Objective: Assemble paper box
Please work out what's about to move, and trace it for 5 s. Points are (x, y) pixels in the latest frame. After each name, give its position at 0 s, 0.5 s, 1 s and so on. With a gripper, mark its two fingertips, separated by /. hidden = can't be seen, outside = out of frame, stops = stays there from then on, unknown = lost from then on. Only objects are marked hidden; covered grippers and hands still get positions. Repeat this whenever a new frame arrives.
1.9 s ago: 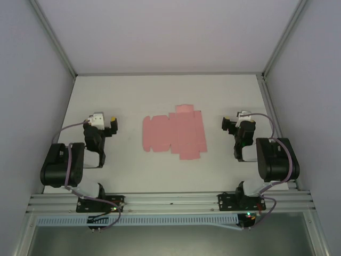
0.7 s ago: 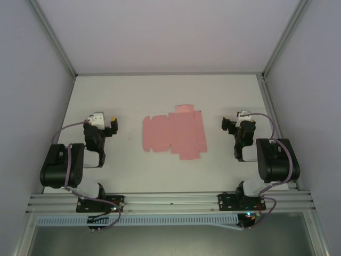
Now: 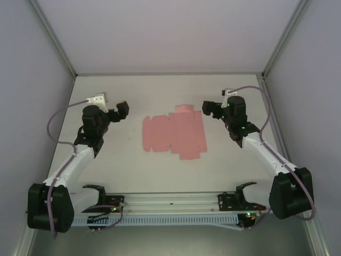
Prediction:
pink paper box: (176, 133) (176, 133) (175, 132) (176, 131) (177, 131) (177, 131) (178, 125) (180, 108) (181, 96) (179, 94) (176, 92)
robot's left gripper: (105, 102)/(123, 99) (133, 125)/(148, 122) (140, 131)/(153, 127) (150, 131)/(161, 128) (161, 122)/(169, 122) (166, 119)/(175, 119) (158, 121)/(158, 121) (159, 104)/(160, 104) (150, 99)/(150, 99) (148, 99)/(148, 99) (147, 100)/(147, 100)
robot's right gripper: (207, 99)/(225, 100) (196, 121)/(202, 122) (197, 127)/(200, 128) (197, 128)/(199, 128) (196, 128)/(198, 129) (194, 129)/(196, 129) (196, 131)/(200, 132) (203, 112)/(216, 114) (204, 108)/(209, 105) (204, 108)/(208, 105) (205, 104)/(205, 104)

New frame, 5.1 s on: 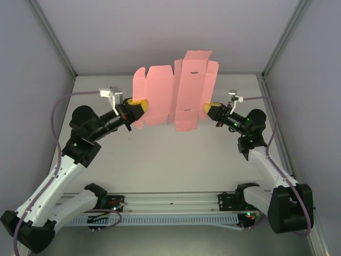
pink paper box: (175, 92) (175, 108) (170, 132) (168, 144) (168, 140) (167, 139) (165, 139) stops
robot's left gripper: (146, 99)/(146, 99) (118, 106)/(138, 104) (116, 119)/(136, 116) (119, 120)/(138, 116) (125, 114)/(141, 111) (137, 117)/(153, 117) (138, 115)/(154, 113) (116, 129)/(130, 123) (124, 131)/(137, 126) (137, 126)/(149, 126) (141, 126)/(156, 127)
robot's right gripper: (205, 104)/(205, 104) (199, 119)/(200, 119) (196, 129)/(196, 129) (182, 121)/(182, 121) (179, 118)/(179, 118) (179, 120)/(179, 120) (181, 121)/(181, 121) stops

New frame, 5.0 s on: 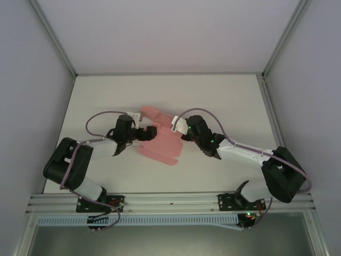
pink paper box: (165, 136) (172, 133) (173, 133) (174, 135) (175, 136) (176, 137) (176, 137) (176, 138) (176, 139) stops
robot's left gripper: (141, 126)/(156, 127) (122, 124)/(139, 122) (115, 111)/(130, 106) (136, 111)/(149, 111) (144, 117)/(157, 119) (144, 124)/(157, 127) (148, 122)/(159, 126) (157, 121)/(164, 126) (160, 119)/(165, 122) (159, 119)/(160, 119) (156, 118)/(160, 119)

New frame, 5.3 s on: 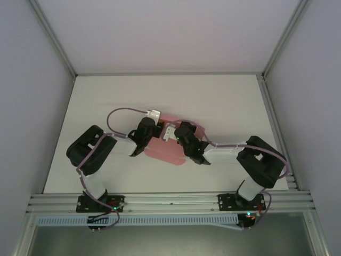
pink paper box: (174, 139) (170, 137) (167, 134) (165, 134) (165, 134) (166, 133) (166, 132) (165, 132) stops
robot's left gripper: (153, 118)/(161, 120) (157, 119)/(157, 119) (152, 112)/(152, 112) (150, 115)/(150, 115) (152, 115)/(152, 115) (149, 114)/(149, 114) (148, 115)/(148, 115) (147, 114)/(147, 114) (149, 115)/(149, 115) (147, 115)/(147, 115) (145, 114)/(145, 114)
robot's right gripper: (183, 121)/(183, 121) (179, 126)/(186, 113) (197, 99)/(220, 92) (185, 115)/(204, 106) (178, 120)/(195, 111) (190, 119)/(208, 115) (199, 132)/(217, 133) (191, 126)/(209, 127) (179, 123)/(195, 121) (175, 122)/(191, 120) (191, 119)/(209, 117)

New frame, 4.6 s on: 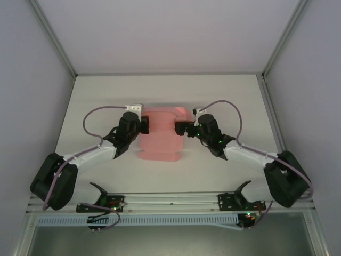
pink paper box: (163, 132) (162, 132) (162, 133) (161, 134) (162, 133) (162, 134) (162, 133) (163, 132) (166, 130) (172, 127) (166, 128)
robot's right gripper: (176, 121)/(193, 119) (199, 115)/(217, 115) (190, 114)/(203, 112) (173, 123)/(184, 118) (175, 118)/(187, 111) (186, 116)/(198, 108) (179, 120)/(186, 113) (172, 116)/(175, 113) (176, 109)/(177, 108) (181, 105)/(182, 105) (165, 112)/(182, 106)

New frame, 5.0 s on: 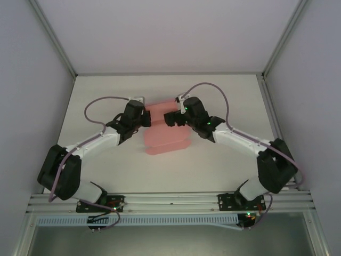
pink paper box: (166, 128) (161, 138) (152, 141) (158, 138) (164, 135) (165, 134) (162, 131) (159, 128) (166, 123) (172, 118) (173, 118)
robot's left gripper: (147, 113)/(147, 113) (160, 113)/(160, 113) (160, 119)/(160, 119) (167, 119)/(169, 124) (167, 106)/(173, 124) (133, 90)/(153, 97) (111, 116)/(131, 113) (111, 116)/(130, 113) (109, 114)/(128, 110) (121, 113)/(139, 112) (143, 99)/(157, 106)
robot's right gripper: (166, 112)/(183, 107) (195, 108)/(214, 106) (209, 121)/(229, 124) (210, 124)/(229, 127) (207, 124)/(225, 126) (179, 118)/(192, 108) (164, 131)/(168, 117) (167, 124)/(168, 123) (187, 130)/(188, 130) (182, 129)/(189, 130) (186, 102)/(199, 99)

